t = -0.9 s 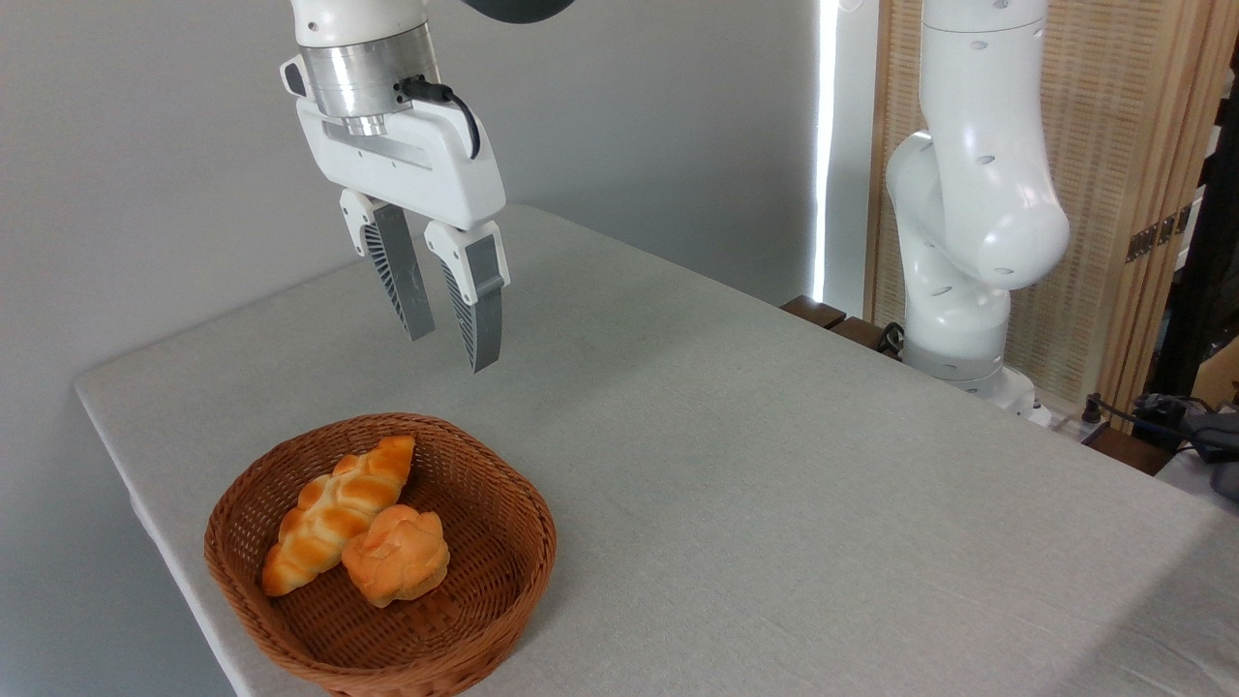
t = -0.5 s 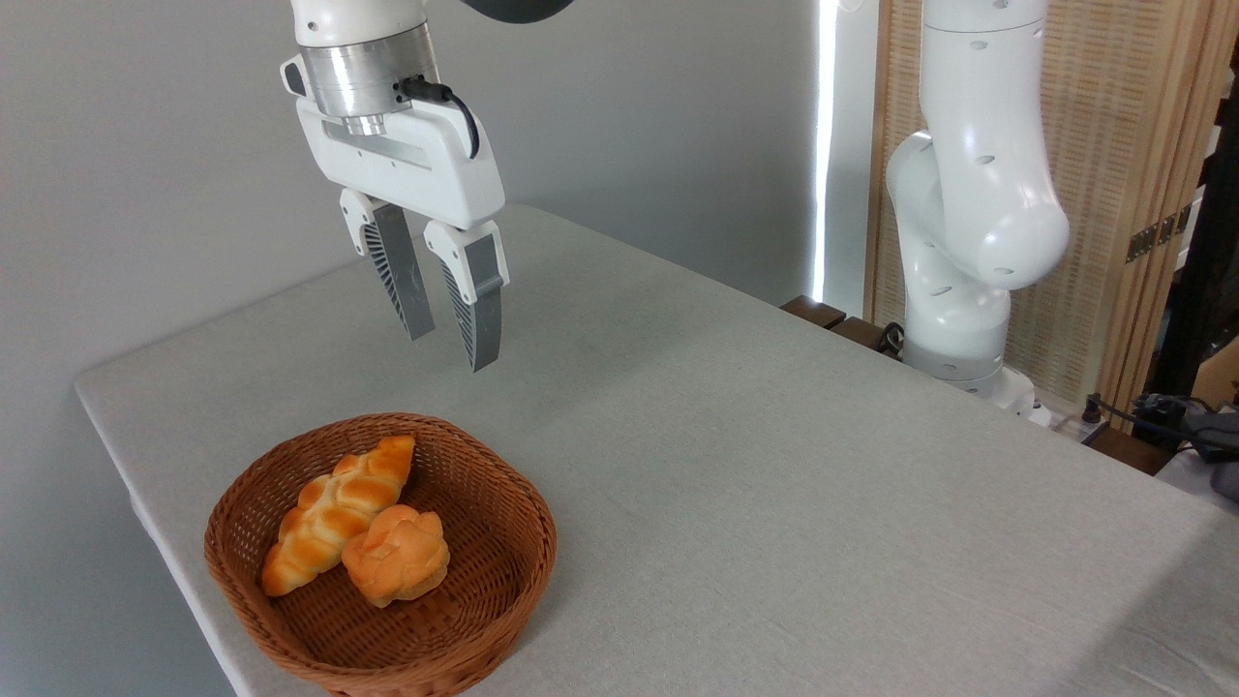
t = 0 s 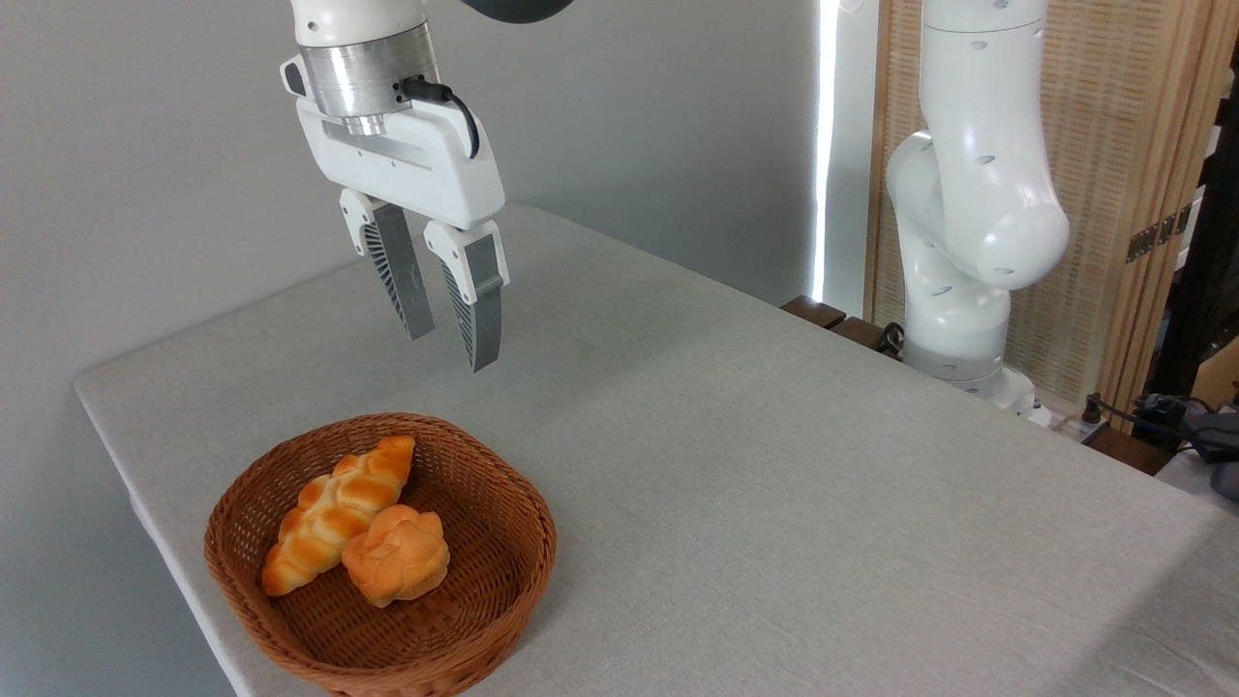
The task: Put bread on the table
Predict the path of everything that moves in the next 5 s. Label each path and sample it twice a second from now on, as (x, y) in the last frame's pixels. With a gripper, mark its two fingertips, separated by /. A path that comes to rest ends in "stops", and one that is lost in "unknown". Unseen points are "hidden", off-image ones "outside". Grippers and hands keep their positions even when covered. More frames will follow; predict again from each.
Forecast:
round orange bread roll: (397, 556) (397, 556) (397, 556) (397, 556) (397, 556) (397, 556) (398, 558) (400, 563) (387, 549) (412, 512) (498, 452)
robot gripper: (422, 335)/(486, 366) (422, 335)/(486, 366) (417, 337)/(479, 368) (389, 345)/(447, 379) (374, 412)/(430, 455) (354, 513)/(410, 558) (366, 538)/(420, 581) (378, 558)/(421, 589) (363, 537)/(399, 565) (385, 498)/(421, 524) (471, 442)/(510, 465)

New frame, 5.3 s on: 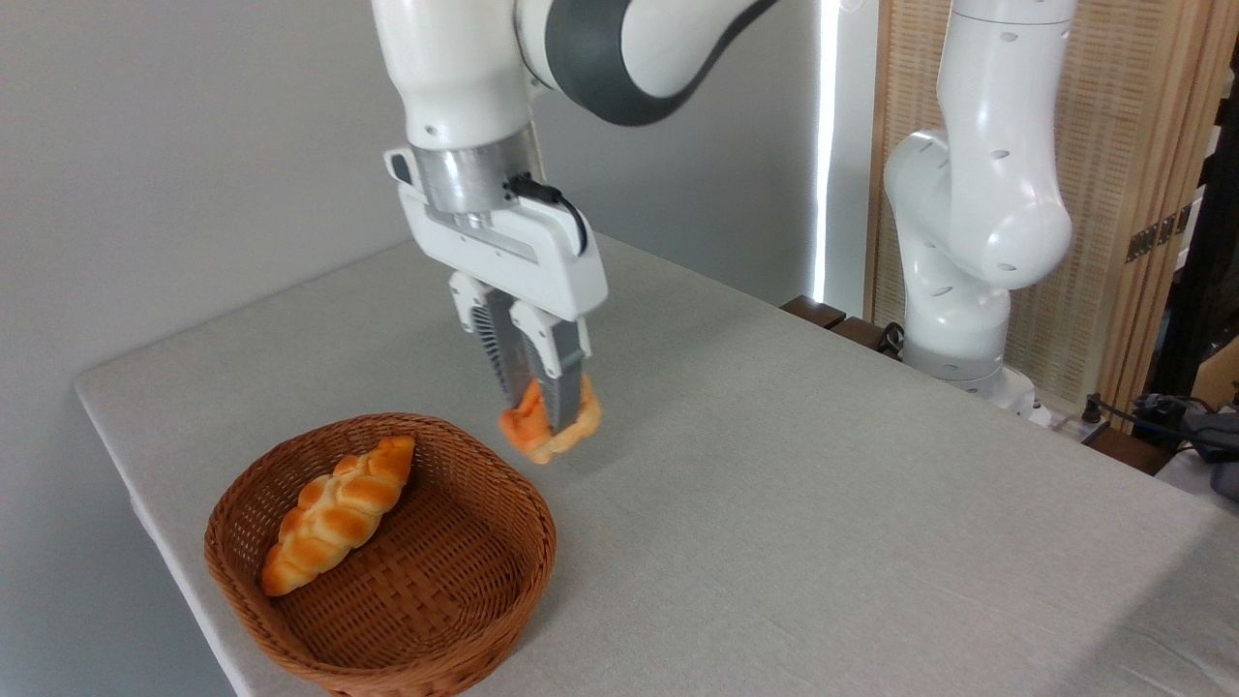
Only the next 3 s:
round orange bread roll: (550, 416) (586, 427) (616, 436) stops
robot gripper: (523, 409)/(563, 430) (551, 412)/(599, 441) (553, 403)/(607, 438) (454, 344)/(512, 384) (423, 335)/(484, 376) (424, 348)/(491, 389) (426, 353)/(500, 393)

